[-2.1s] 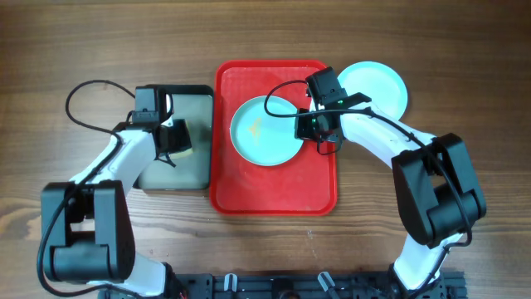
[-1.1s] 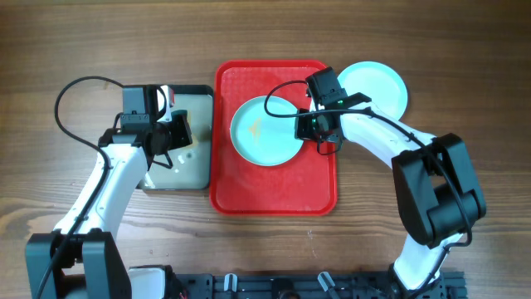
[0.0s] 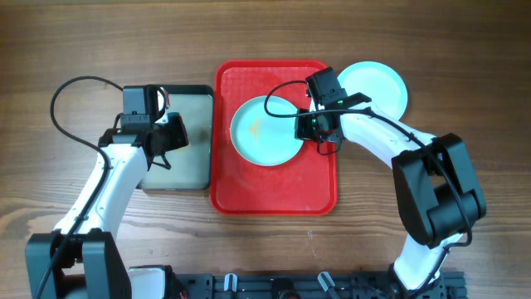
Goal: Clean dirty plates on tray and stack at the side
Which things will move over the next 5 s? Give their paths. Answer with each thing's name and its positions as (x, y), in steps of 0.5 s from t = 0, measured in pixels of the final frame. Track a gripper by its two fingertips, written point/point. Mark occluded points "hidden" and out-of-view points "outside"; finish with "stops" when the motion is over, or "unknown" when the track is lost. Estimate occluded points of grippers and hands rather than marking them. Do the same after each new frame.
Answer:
green and yellow sponge: (177, 132) (173, 133) (184, 134) (185, 136) (173, 99) (251, 118) (250, 126) (252, 128) (252, 128) (256, 127) (252, 115)
robot's left gripper: (176, 133)/(176, 133) (171, 134)/(171, 133) (185, 134)/(186, 134) (186, 137)/(186, 137) (173, 101)/(173, 101) (254, 116)/(254, 116) (250, 127)/(250, 127) (253, 128)/(253, 128) (253, 128)/(253, 128) (260, 129)/(261, 129) (256, 107)/(257, 107)

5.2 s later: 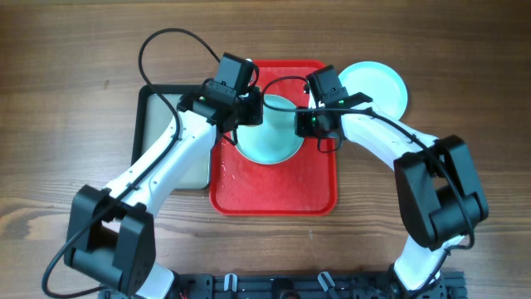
light blue plate: (269, 129) (268, 130) (267, 129) (267, 128) (266, 129) (264, 132) (260, 135) stops
green and yellow sponge: (250, 110) (251, 118) (251, 120) (251, 123) (261, 128) (252, 128) (205, 124) (167, 144) (168, 149) stops
robot's left gripper: (252, 107)/(252, 107) (251, 119)/(251, 119) (251, 119)/(251, 119) (248, 125)/(249, 125) (262, 126)/(262, 126) (279, 139)/(279, 139) (194, 121)/(195, 121) (165, 147)/(165, 147) (153, 148)/(186, 144) (107, 111)/(140, 89) (106, 111)/(140, 89)

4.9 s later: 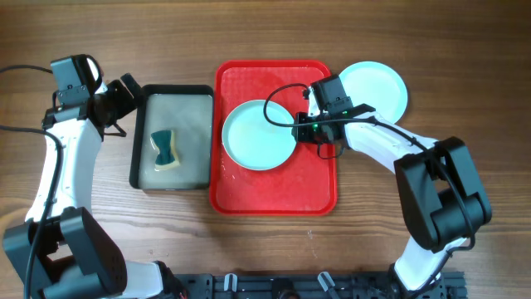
light blue plate: (259, 135) (260, 134) (222, 117) (190, 100) (179, 83) (168, 64) (169, 62) (180, 76) (265, 72) (328, 76) (359, 89)
robot's right gripper: (293, 133)/(297, 133) (294, 130)/(294, 131) (282, 97)/(282, 97) (232, 97)/(233, 97) (215, 65)/(215, 65) (204, 41)/(204, 40) (202, 38)/(202, 38) (216, 55)/(216, 55) (270, 75)/(270, 75) (398, 81)/(399, 81) (411, 101)/(411, 101)

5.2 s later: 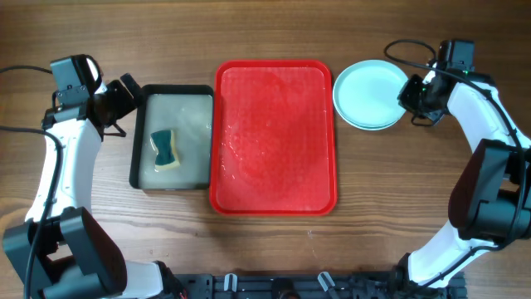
robot's right gripper: (402, 101)/(408, 105) (354, 105)/(379, 112) (307, 112)/(340, 108) (304, 99)/(338, 95) (333, 53)/(380, 38) (397, 103)/(463, 84) (394, 153)/(457, 139) (379, 154)/(435, 137) (370, 158)/(416, 148) (377, 155)/(422, 149) (377, 155)/(422, 149)

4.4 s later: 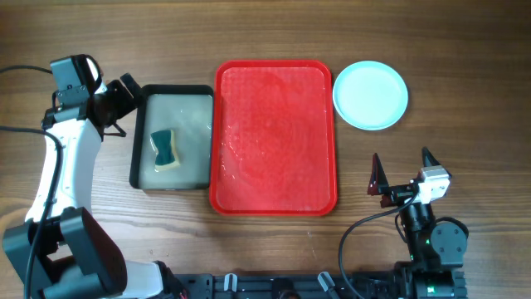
robot's left gripper: (106, 111)/(139, 89) (106, 111)/(139, 89) (106, 111)/(139, 89) (64, 86)/(107, 62) (60, 136)/(108, 112) (88, 213)/(142, 205) (78, 168)/(133, 166) (90, 148)/(143, 151) (114, 147)/(160, 147) (136, 159)/(178, 156) (139, 156)/(184, 160)

